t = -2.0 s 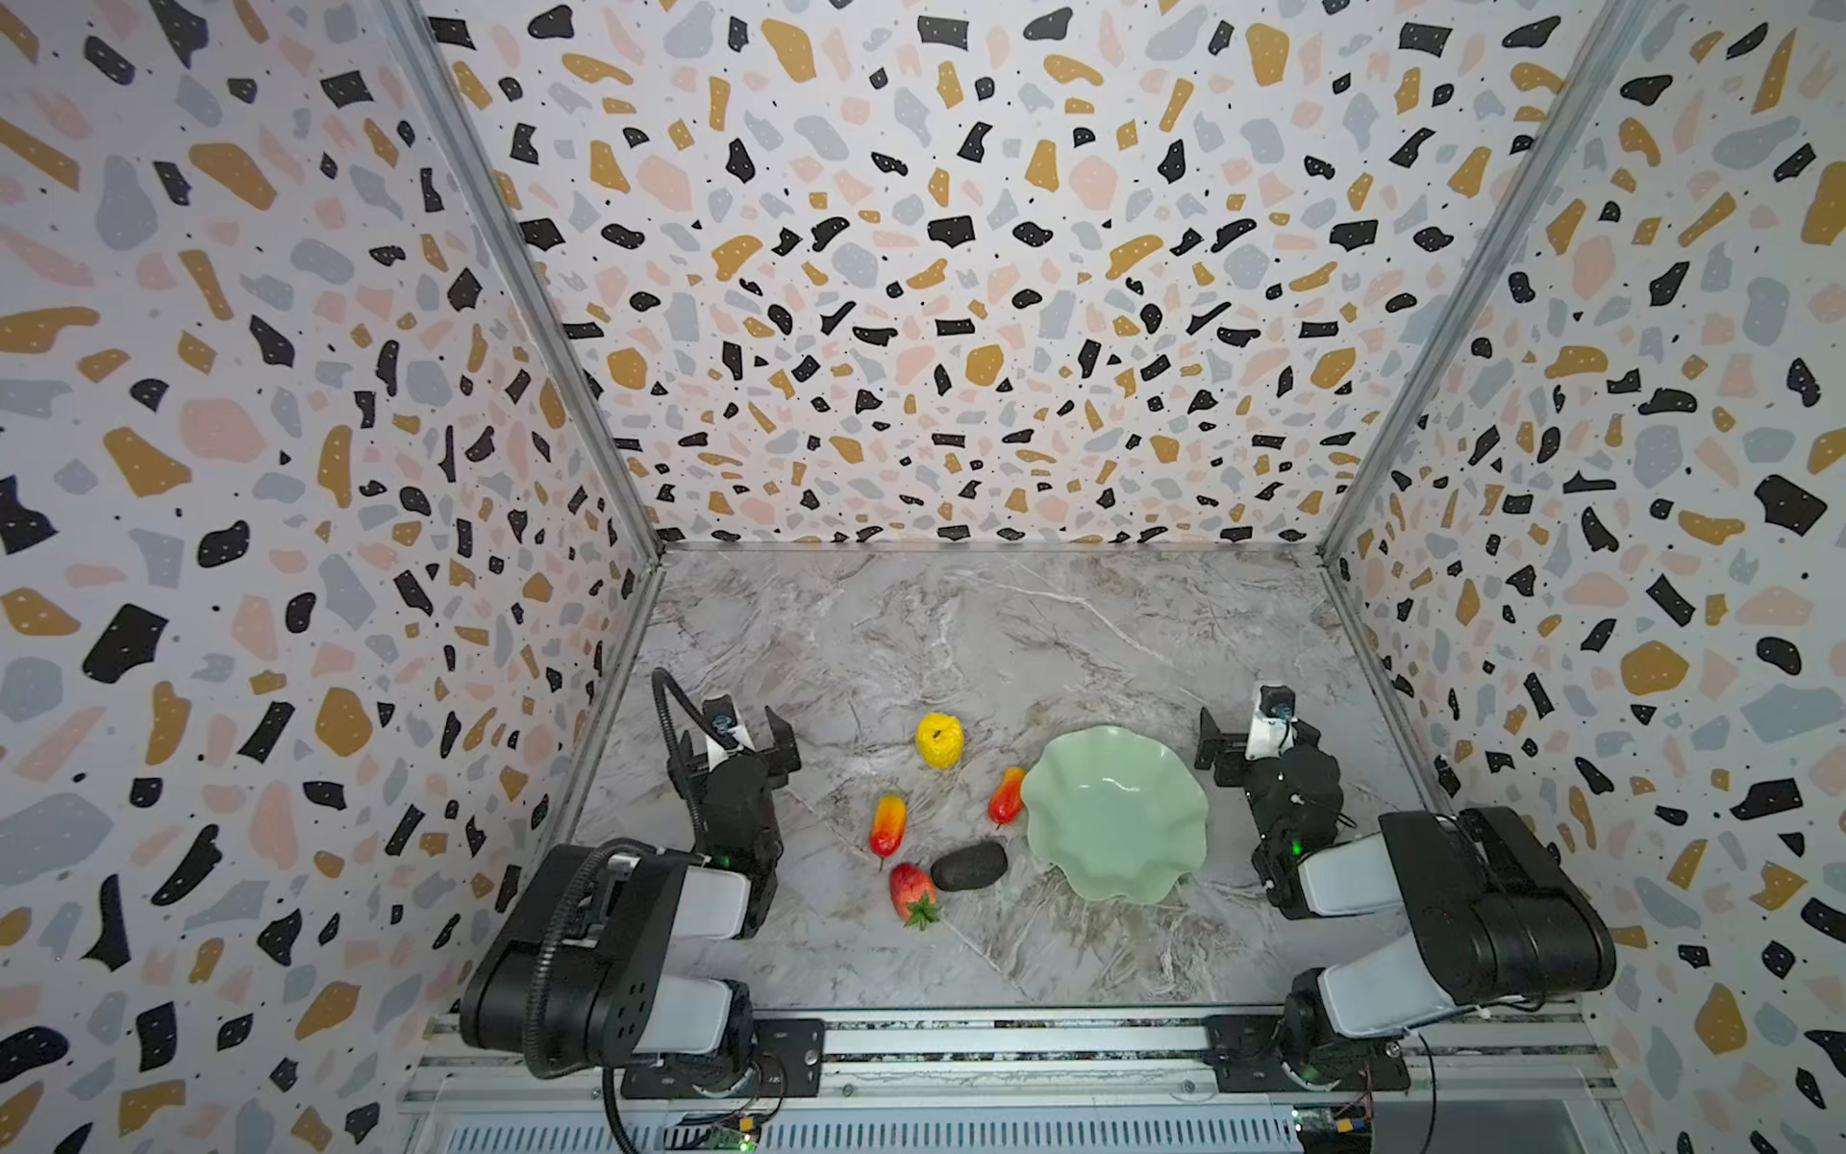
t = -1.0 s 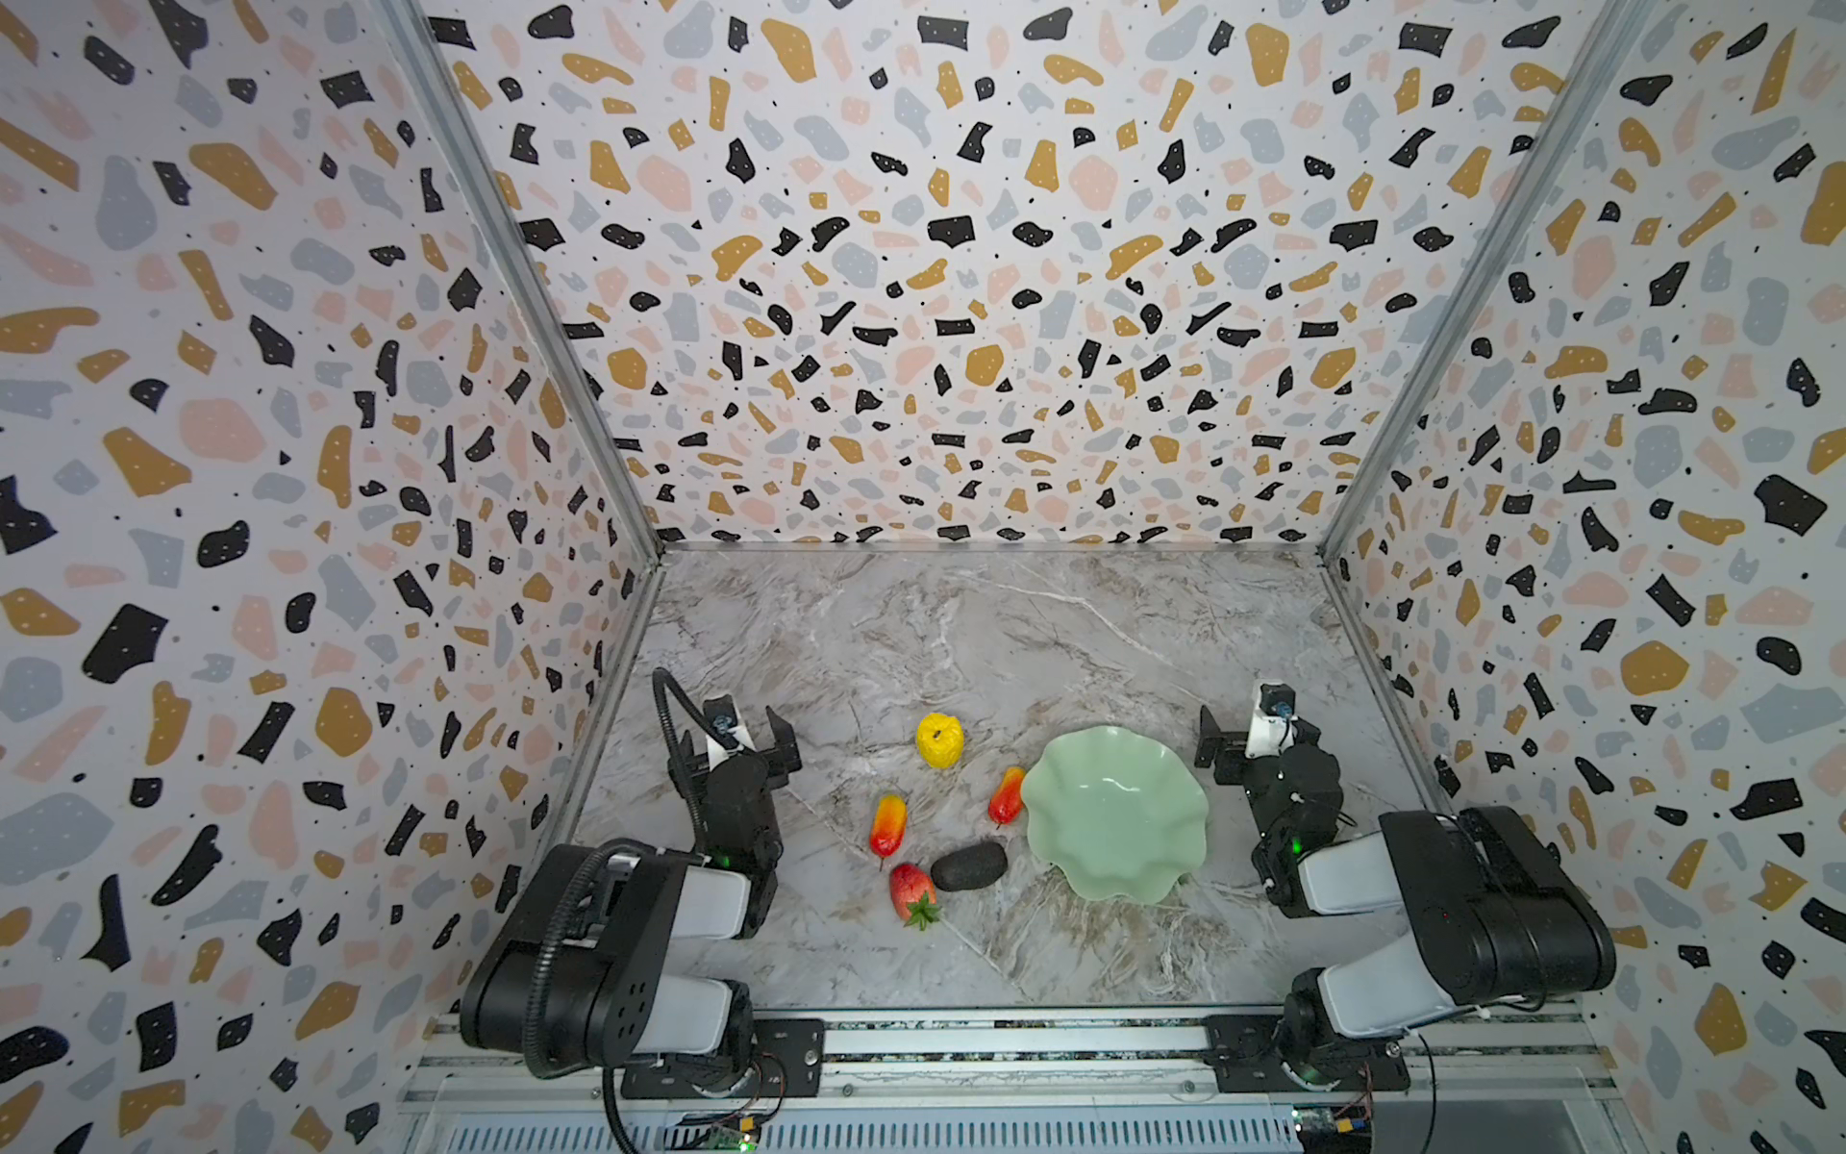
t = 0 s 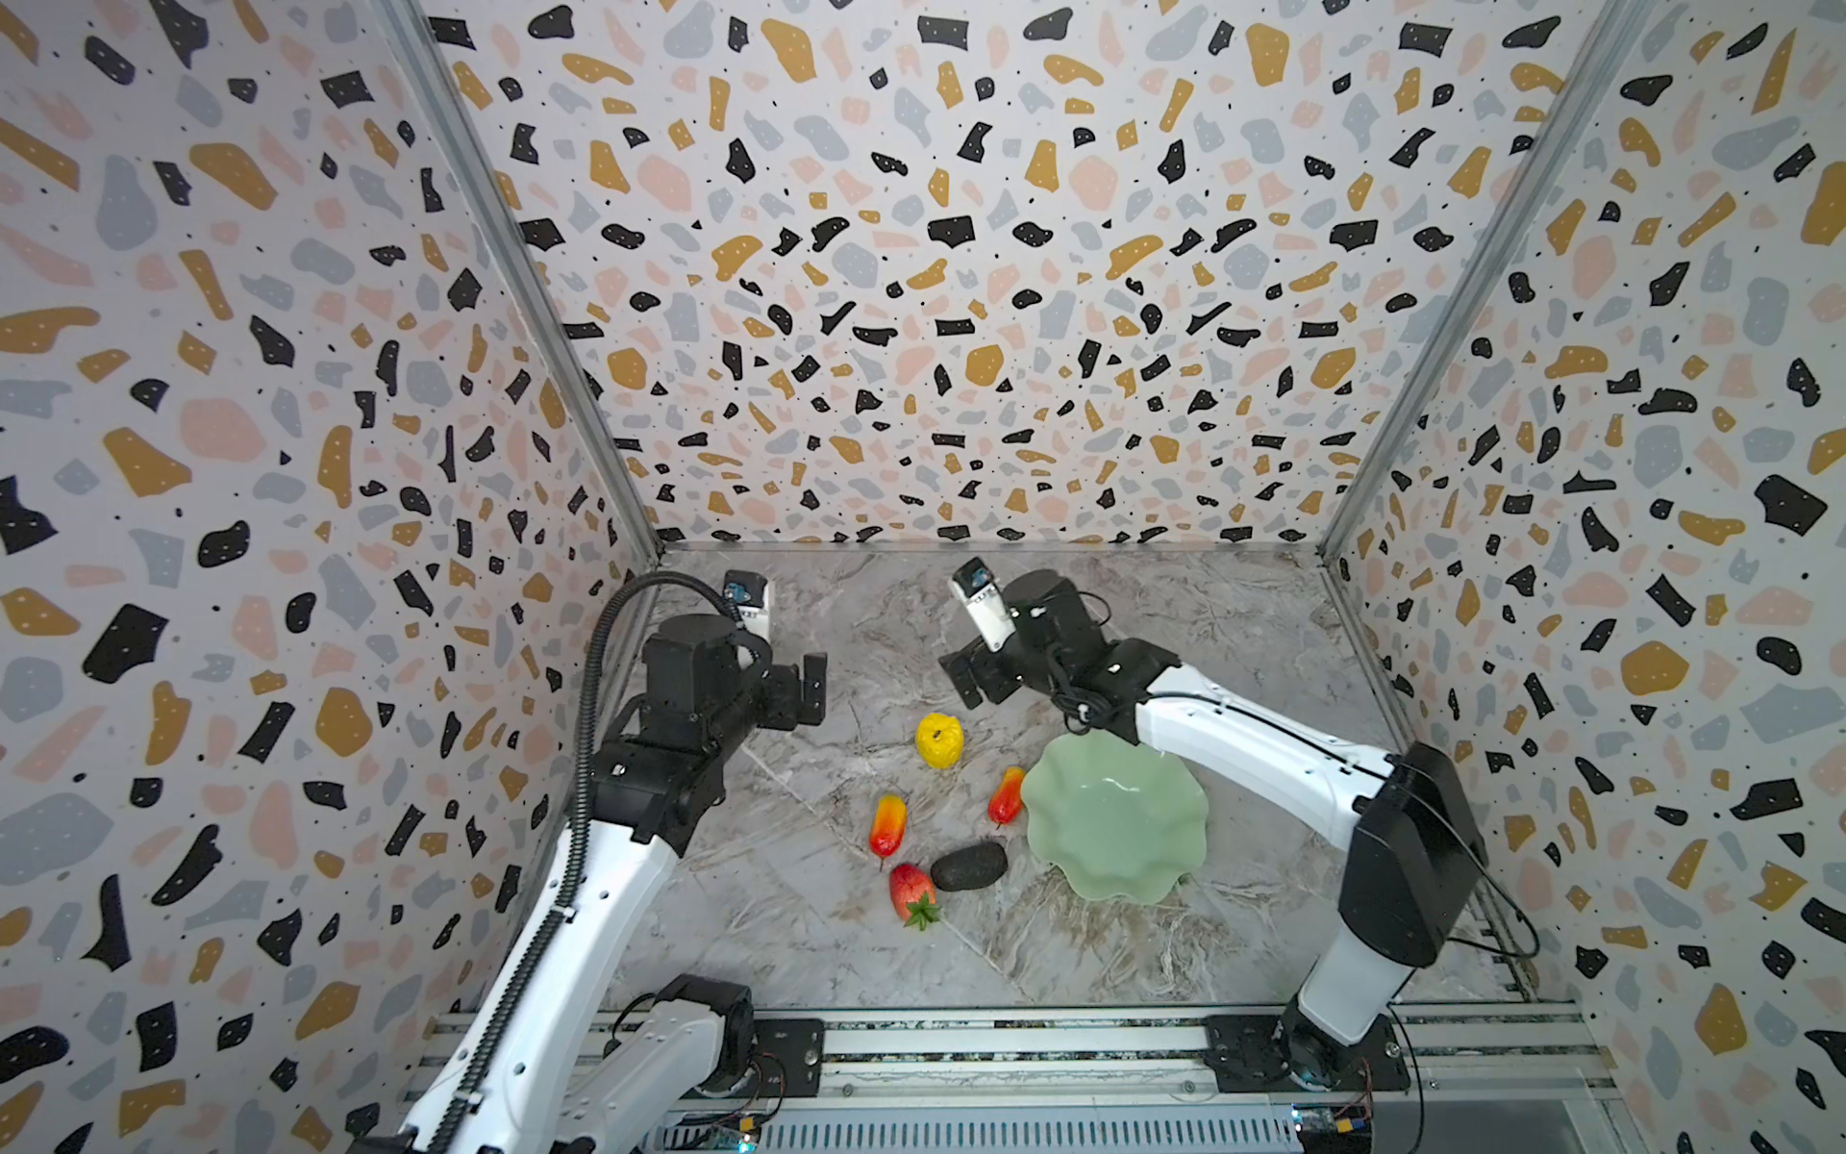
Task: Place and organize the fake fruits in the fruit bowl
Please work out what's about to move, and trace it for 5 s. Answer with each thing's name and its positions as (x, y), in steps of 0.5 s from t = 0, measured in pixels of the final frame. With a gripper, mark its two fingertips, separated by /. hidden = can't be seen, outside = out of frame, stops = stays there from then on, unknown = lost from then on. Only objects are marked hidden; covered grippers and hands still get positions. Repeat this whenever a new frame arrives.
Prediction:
yellow apple: (937, 739) (937, 739) (937, 739) (937, 739) hidden (1064, 661) hidden hidden hidden hidden (1128, 802)
left gripper: (735, 655)/(819, 655) (759, 698)/(836, 701) stops
right gripper: (940, 661)/(1004, 623) (900, 713)/(960, 684) (901, 717)/(961, 694) (906, 724)/(963, 701) (920, 724)/(960, 707) (1053, 679)/(1096, 656) (1082, 756)/(1125, 736) (1098, 791)/(1142, 774) (1102, 788)/(1147, 777) (1093, 782)/(1159, 770) (1027, 759)/(1090, 727)

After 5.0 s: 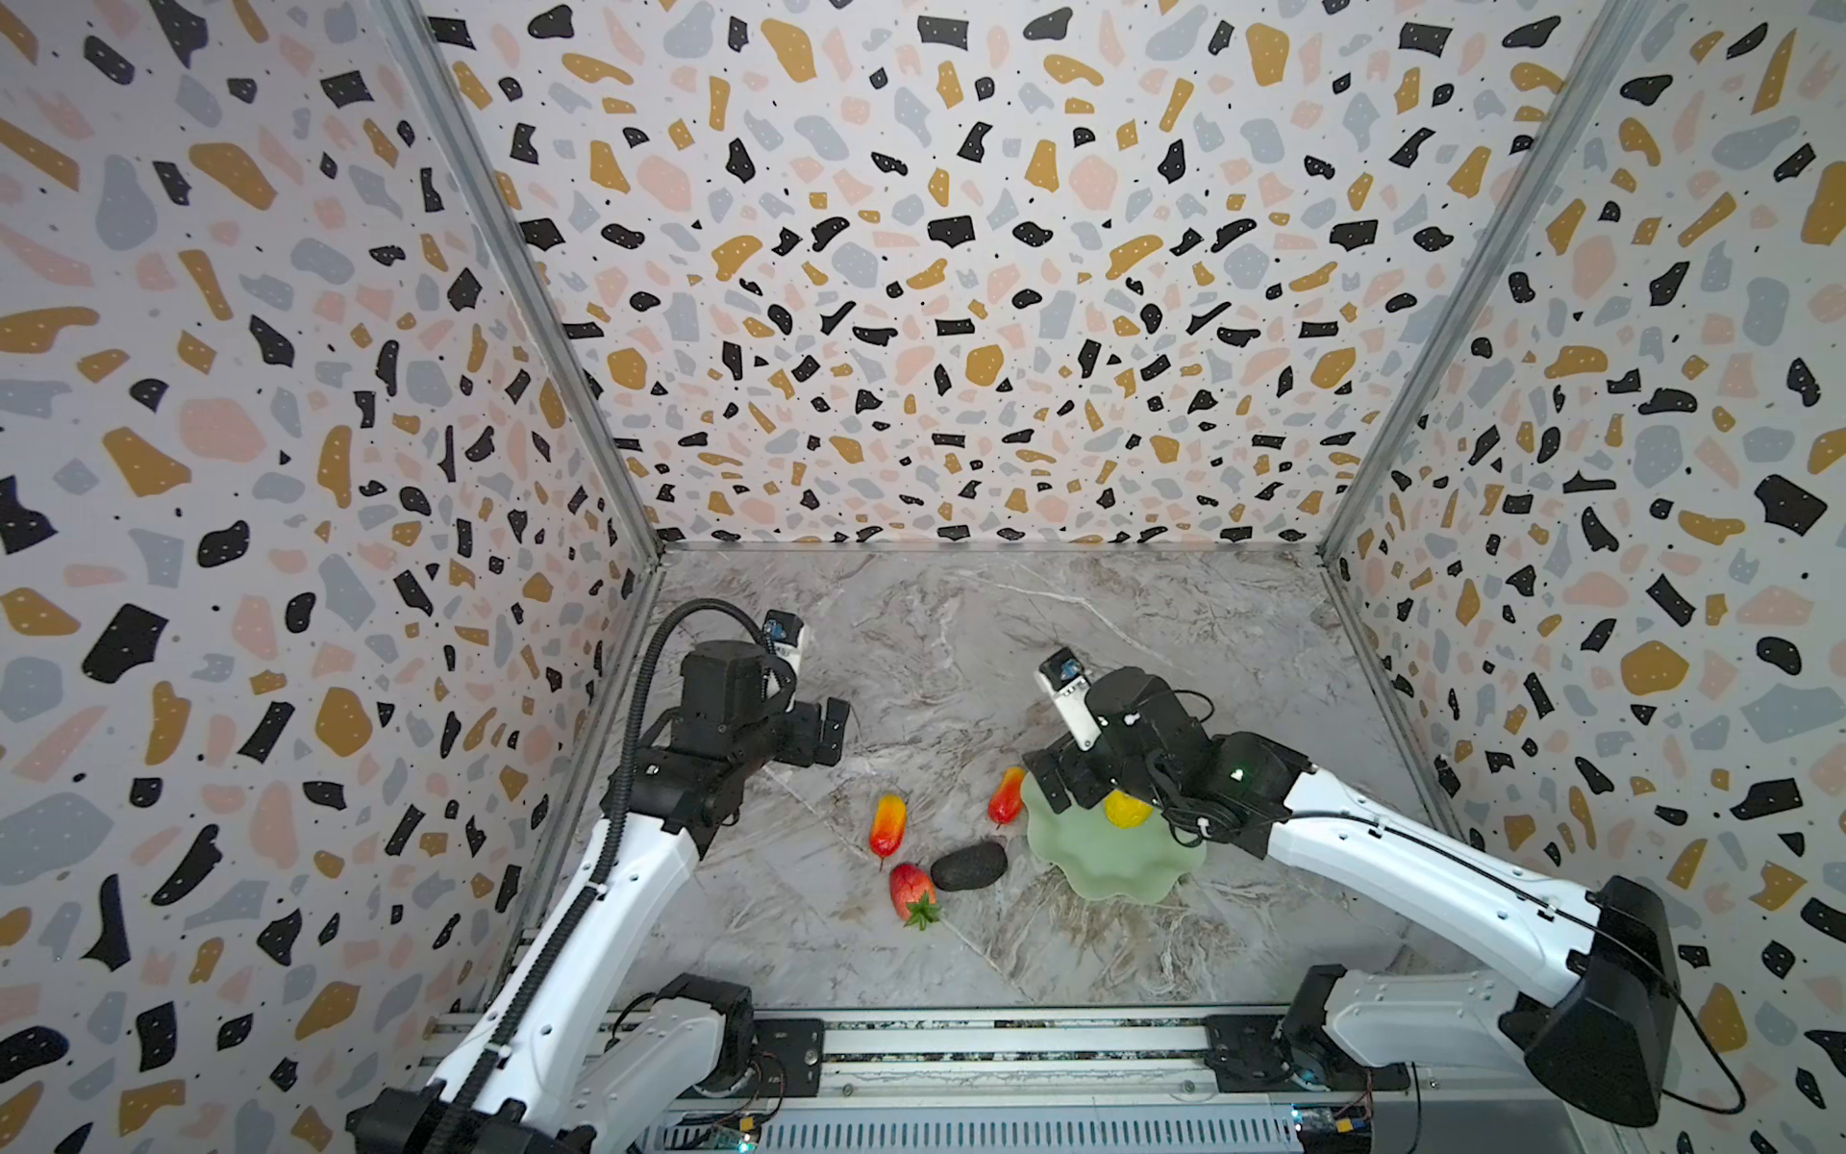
right gripper: (1027, 759)/(1090, 727) (966, 889)/(978, 816) (955, 891)/(969, 825) (956, 889)/(969, 831) (957, 887)/(969, 837) (987, 867)/(1004, 826) (1035, 835)/(1062, 804) (1061, 816)/(1096, 793) (1056, 818)/(1100, 794) (1024, 832)/(1078, 800) (939, 872)/(987, 827)

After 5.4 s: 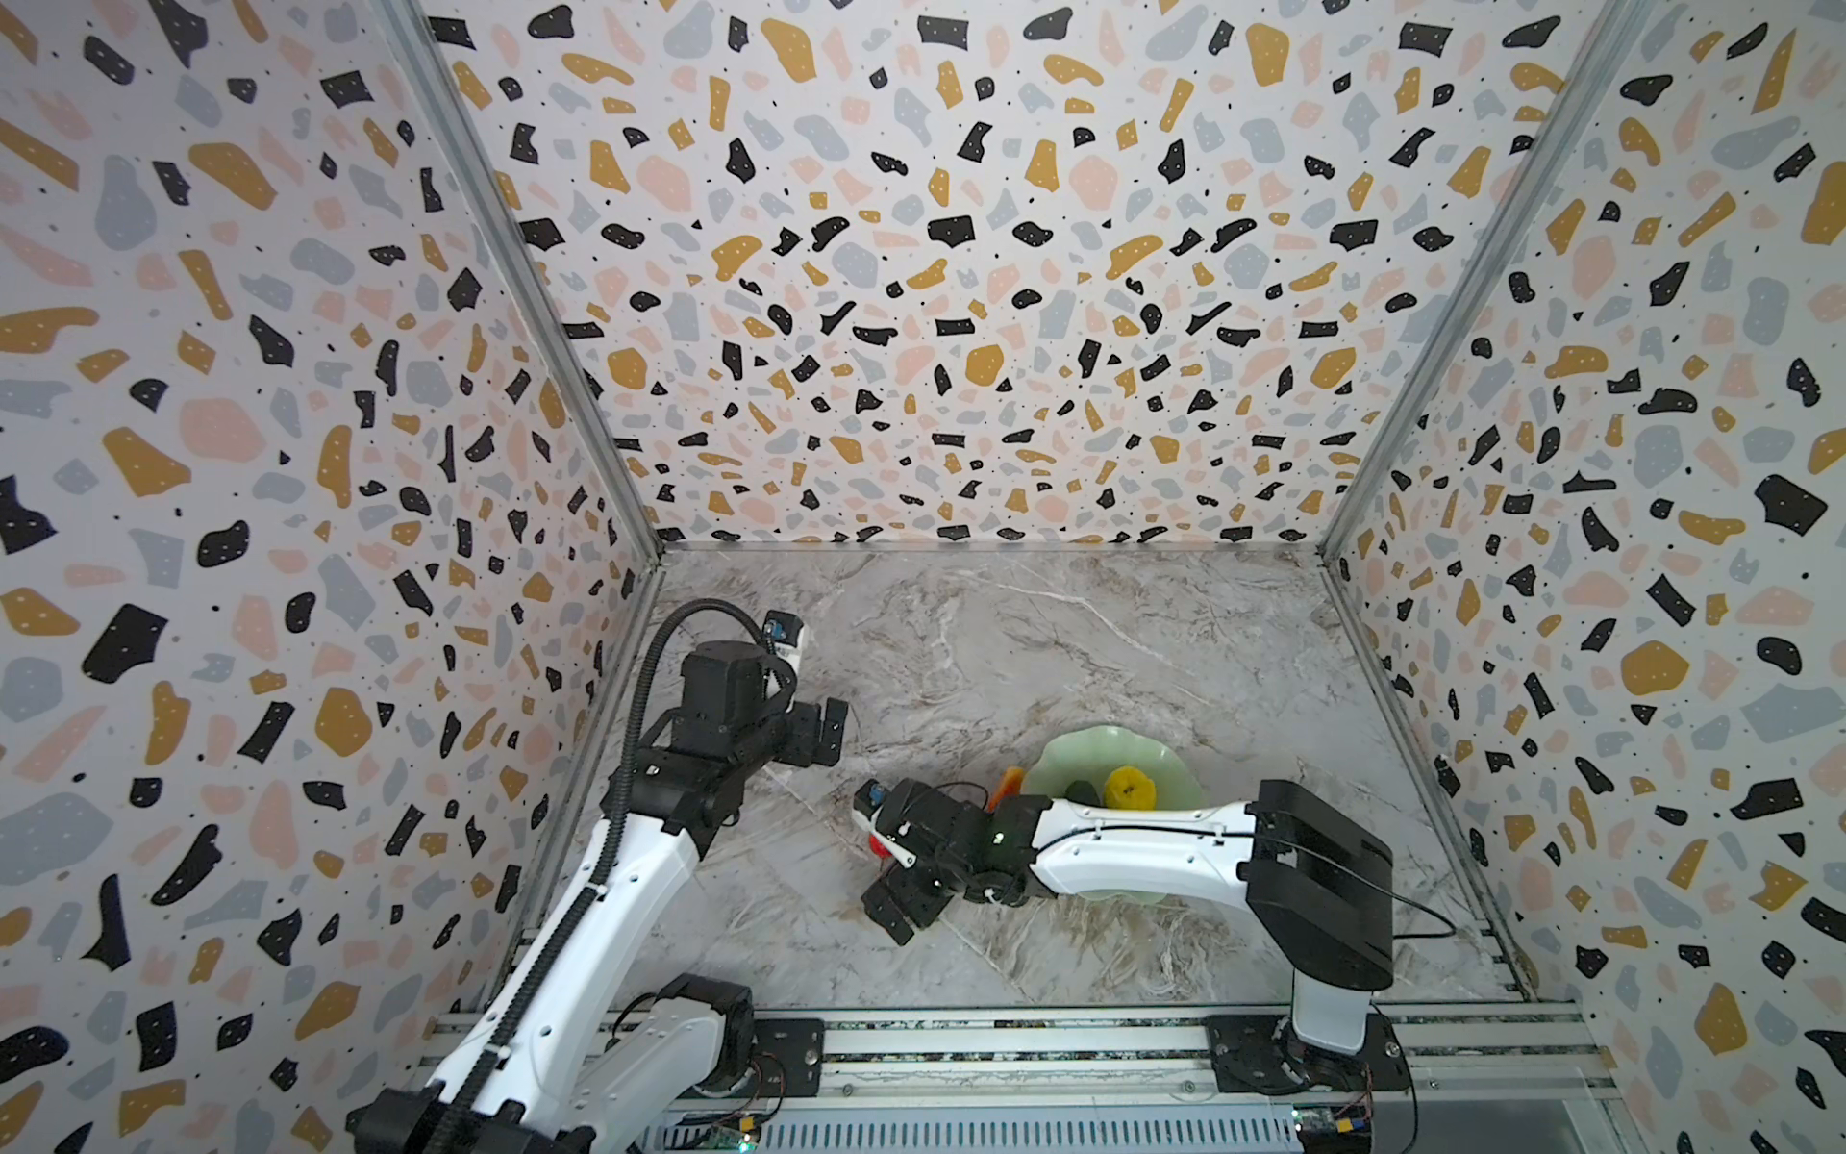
red strawberry: hidden hidden hidden (969, 822) (1119, 799) hidden hidden (1128, 854) stops
right gripper: (865, 906)/(909, 851) (874, 899)/(924, 858) (888, 897)/(931, 865) (958, 840)/(995, 808) (1109, 813)/(1151, 790) (1123, 844)/(1163, 825) (1112, 840)/(1155, 825) (1083, 802)/(1152, 789) (936, 800)/(997, 763) (872, 809)/(931, 779) (862, 818)/(919, 791)

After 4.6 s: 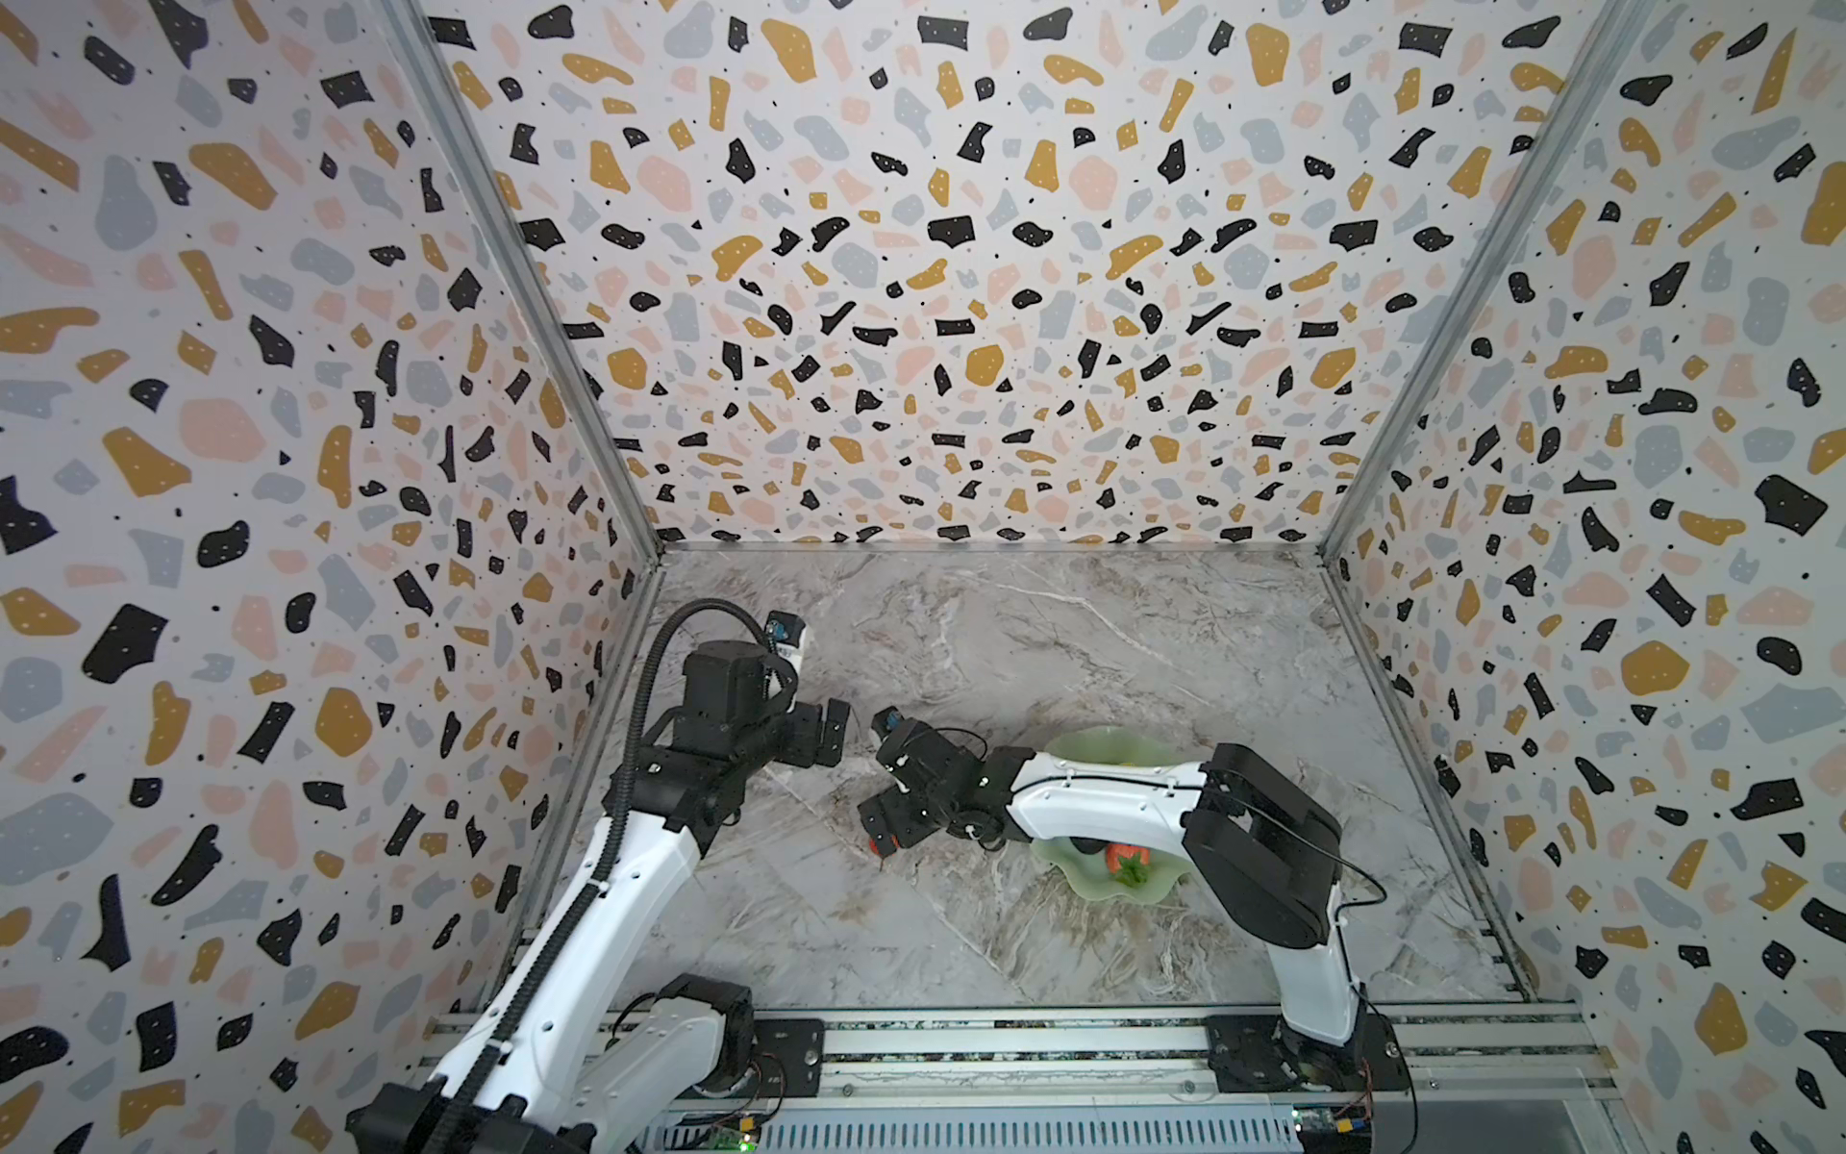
red-orange mango: (886, 825) hidden (903, 828) hidden hidden hidden hidden hidden (1162, 825) hidden (1164, 828)
right gripper: (859, 811)/(917, 782) (862, 819)/(920, 793) (877, 816)/(912, 799) (900, 773)/(932, 756) (1111, 750)/(1142, 741) (1167, 791)/(1200, 789) (1156, 794)/(1191, 794) (1148, 788)/(1196, 789) (1081, 767)/(1153, 757) (960, 795)/(1022, 758) (925, 828)/(981, 786)

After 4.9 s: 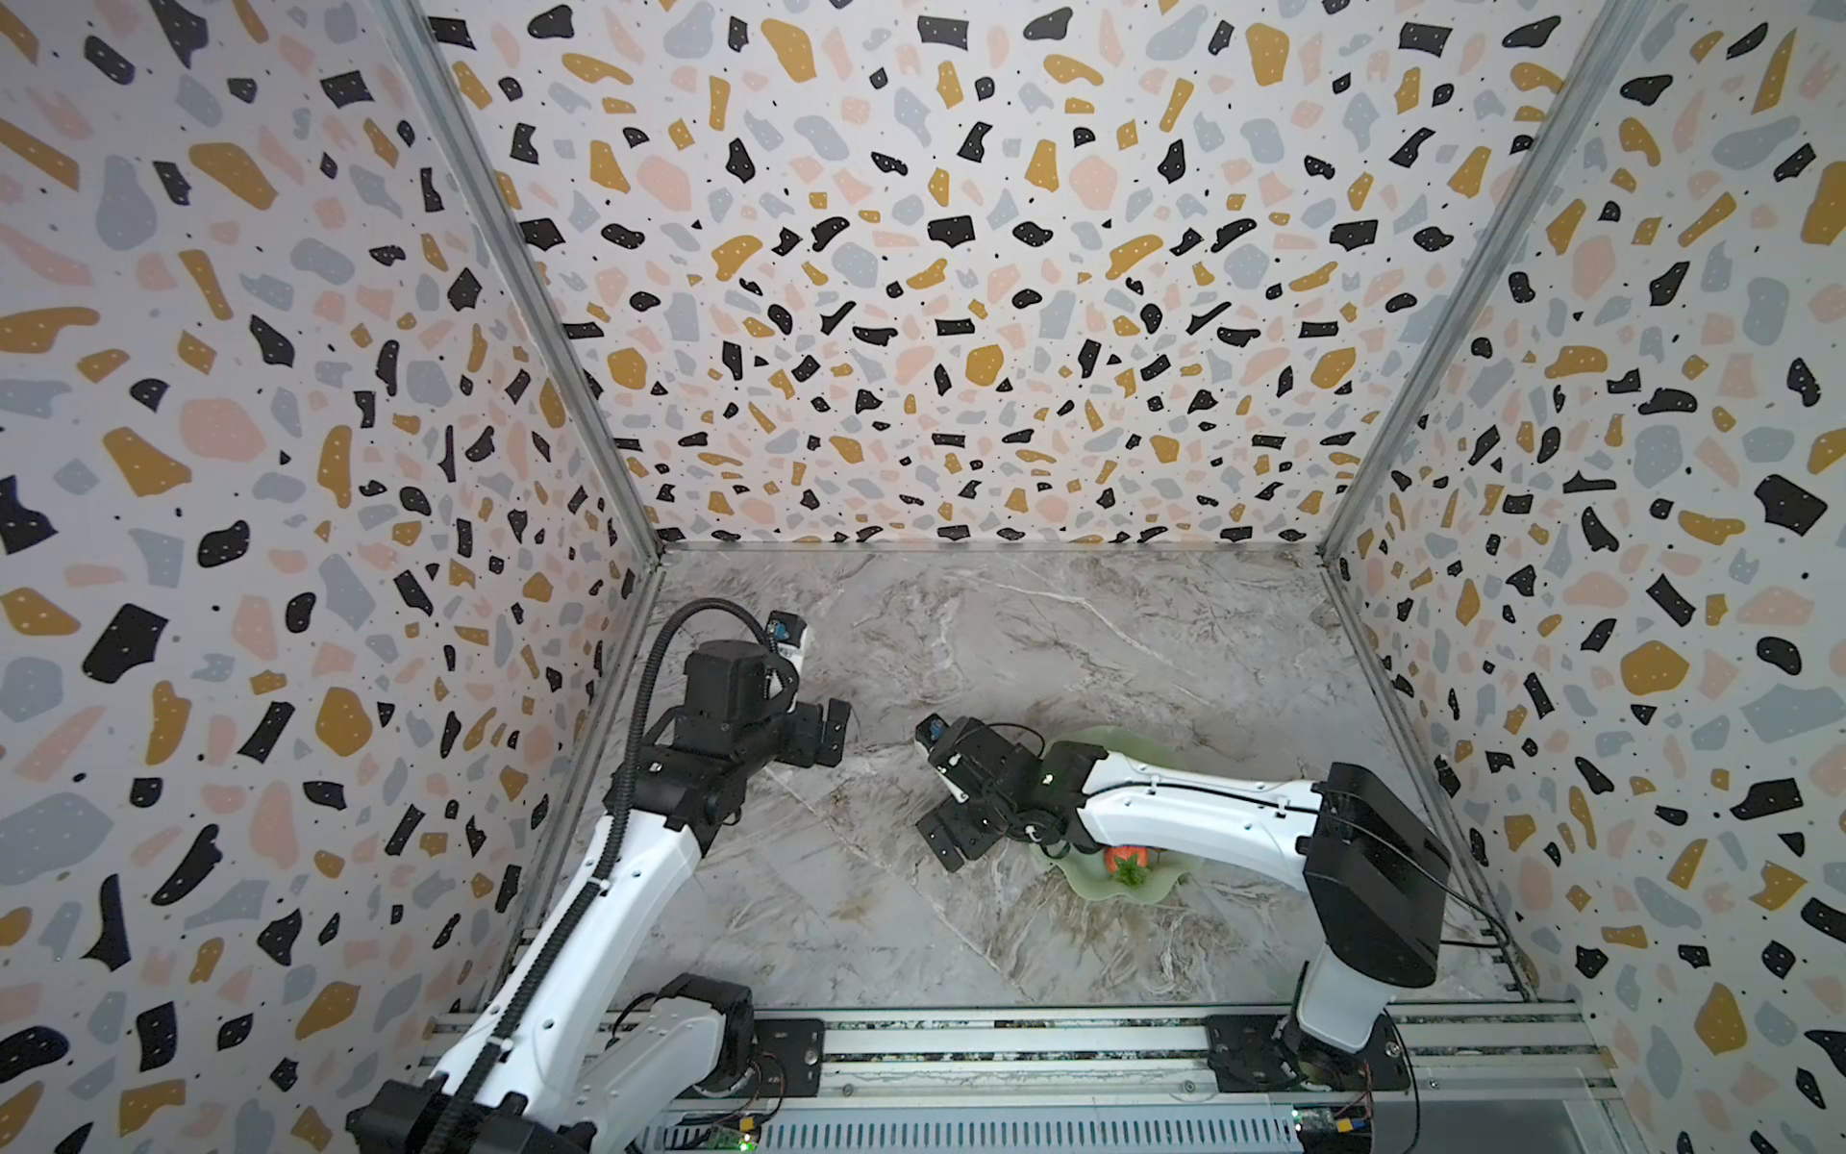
dark avocado: (1085, 816) (1092, 816) (1105, 816) (1117, 816) stops
red-orange mango: hidden hidden hidden hidden (1012, 793) (1011, 793) hidden (1099, 762) (1101, 792) stops
pale green scalloped bowl: (1113, 814) (1123, 816) (1136, 816) (1151, 814) stops
right gripper: (920, 828)/(975, 785) (939, 828)/(997, 790) (957, 814)/(1015, 781) (949, 804)/(1009, 772) (954, 780)/(1014, 753) (965, 781)/(1013, 759) (992, 776)/(1026, 759) (1076, 763)/(1108, 746) (1087, 787)/(1119, 772) (1082, 790)/(1132, 774) (1105, 747)/(1174, 730)

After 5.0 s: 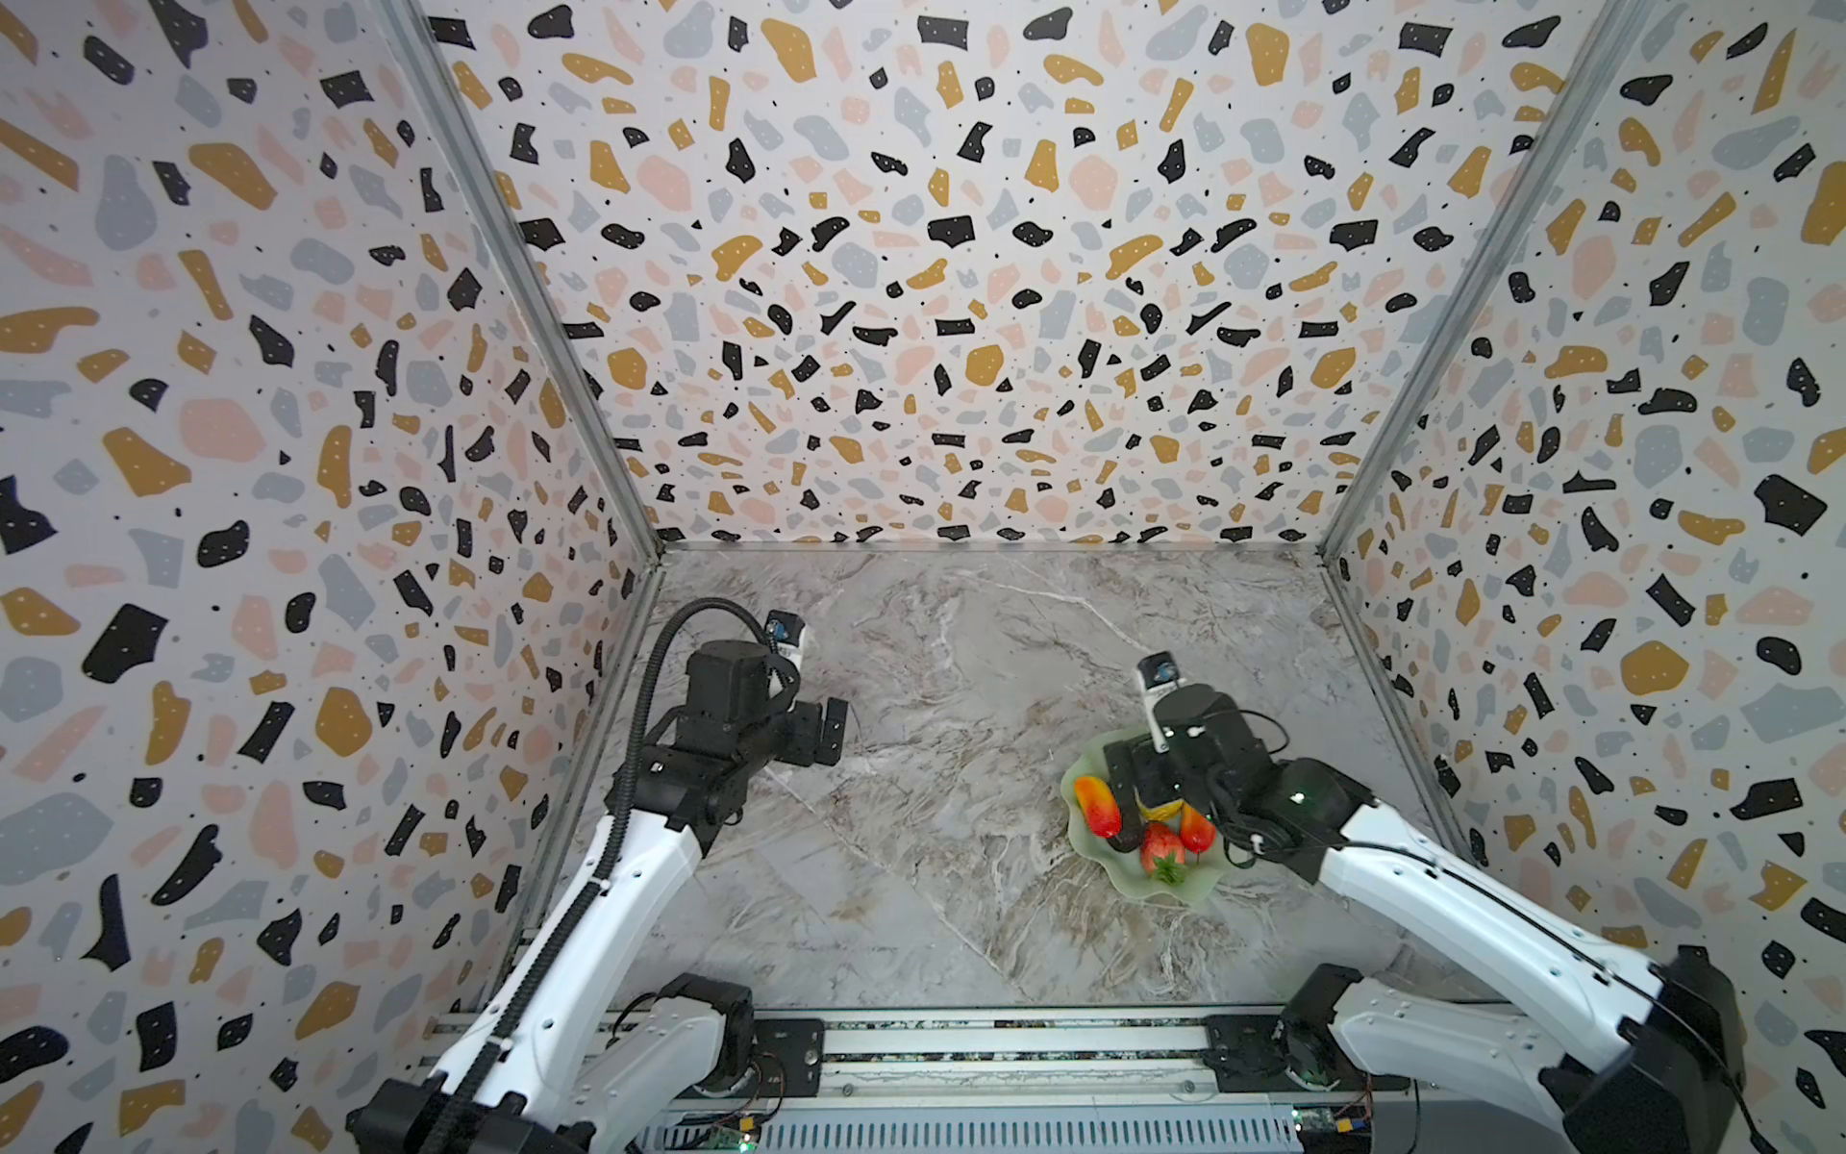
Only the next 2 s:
left gripper: (764, 692)/(839, 698) (693, 685)/(783, 668) (684, 732)/(765, 708) (675, 741)/(753, 715) (672, 739)/(750, 713)
right gripper: (1105, 747)/(1174, 730) (1254, 679)/(1342, 694) (1239, 704)/(1322, 721) (1213, 711)/(1298, 722) (1197, 710)/(1284, 718)

